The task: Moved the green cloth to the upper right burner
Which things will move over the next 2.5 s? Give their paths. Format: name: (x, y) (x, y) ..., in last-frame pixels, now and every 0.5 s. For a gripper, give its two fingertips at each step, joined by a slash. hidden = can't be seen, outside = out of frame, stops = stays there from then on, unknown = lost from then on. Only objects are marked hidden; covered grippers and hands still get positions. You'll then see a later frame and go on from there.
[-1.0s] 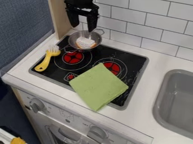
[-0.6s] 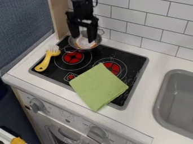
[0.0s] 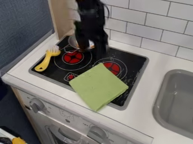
green cloth: (98, 86) (98, 86) (98, 87) (107, 80) (120, 69) (129, 62)
black robot gripper: (84, 51)/(100, 59) (93, 72)/(108, 84) (93, 83)/(107, 96) (102, 75)/(119, 85) (114, 67)/(133, 74) (124, 61)/(142, 67)

